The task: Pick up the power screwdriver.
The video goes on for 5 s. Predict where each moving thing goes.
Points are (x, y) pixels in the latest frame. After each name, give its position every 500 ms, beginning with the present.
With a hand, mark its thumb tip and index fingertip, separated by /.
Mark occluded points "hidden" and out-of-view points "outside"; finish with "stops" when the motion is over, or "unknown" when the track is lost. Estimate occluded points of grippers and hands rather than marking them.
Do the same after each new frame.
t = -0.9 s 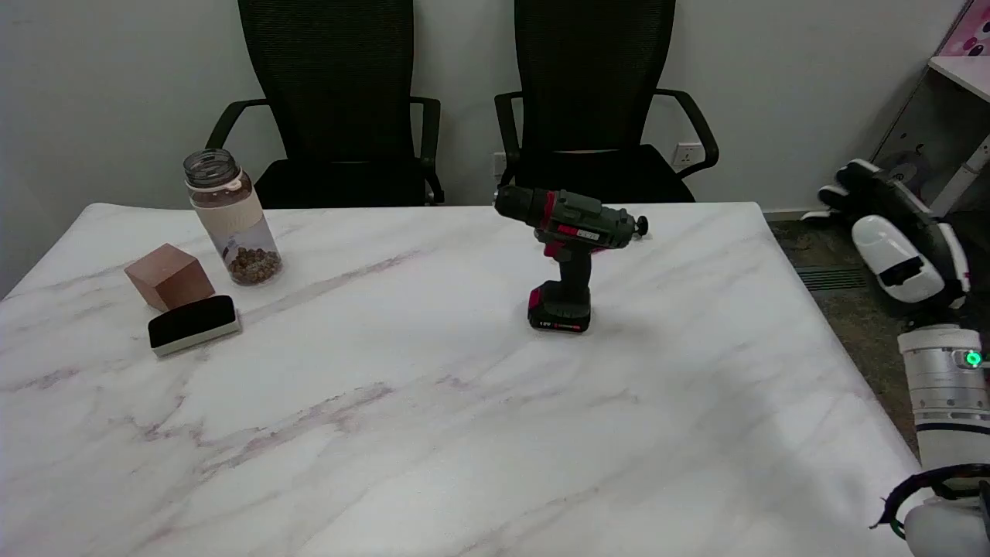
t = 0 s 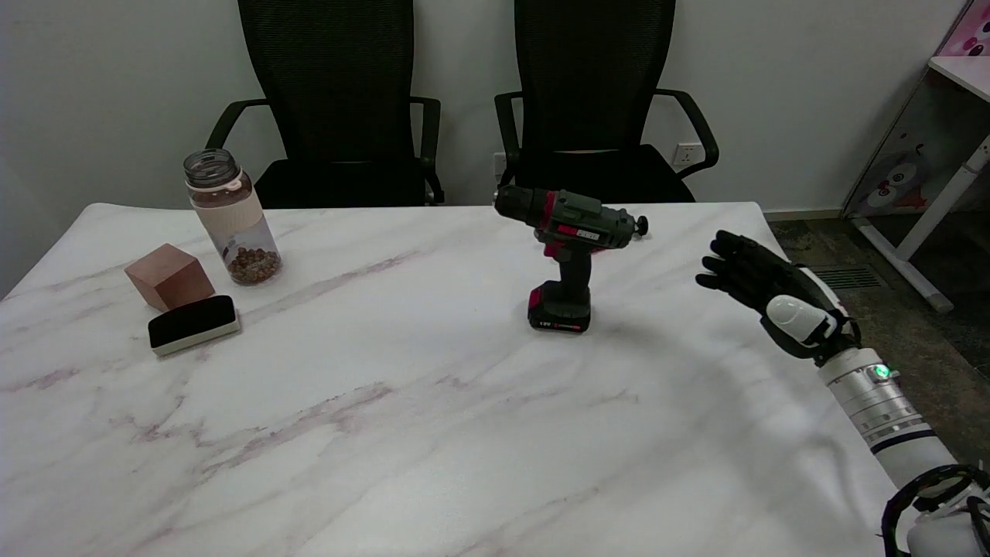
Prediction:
black and white robot hand: (772, 305)/(719, 235) (733, 297)/(690, 238) (674, 283)/(653, 237) (637, 282)/(631, 232) (612, 285)/(609, 232) (593, 289)/(589, 236) (576, 287)/(572, 238) (565, 283)/(558, 240) (562, 282)/(552, 241) (560, 274)/(554, 238) (558, 267)/(556, 234)

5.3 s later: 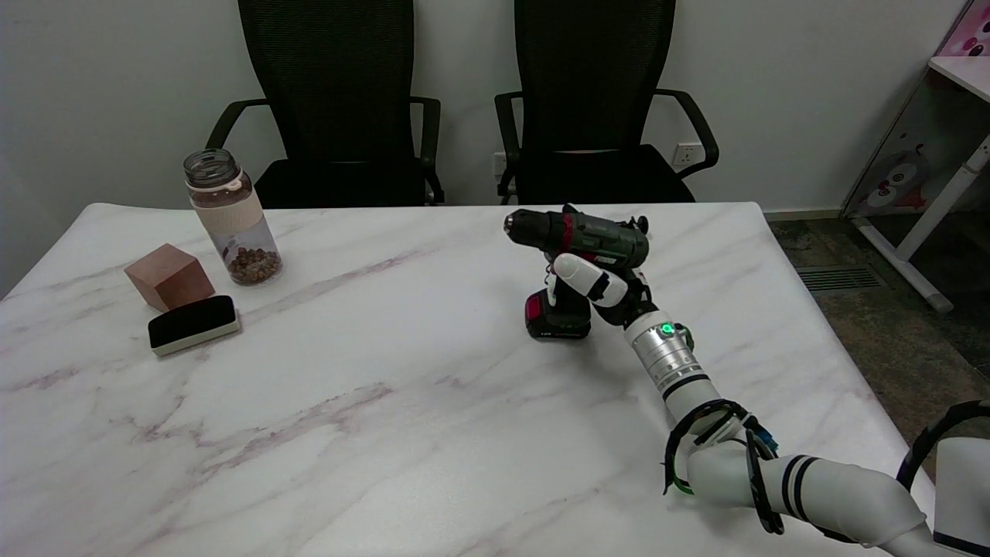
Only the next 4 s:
dark green and red power screwdriver: (574, 268) (572, 265) (572, 265) (564, 263) (556, 256) (553, 239) (549, 197) (545, 146) (540, 101)
black and white robot hand: (557, 263)/(557, 232) (552, 257)/(549, 238) (543, 255)/(546, 240) (528, 262)/(534, 243) (520, 257)/(526, 239) (516, 241)/(523, 222) (512, 200)/(519, 180) (505, 149)/(512, 127) (495, 104)/(506, 82)

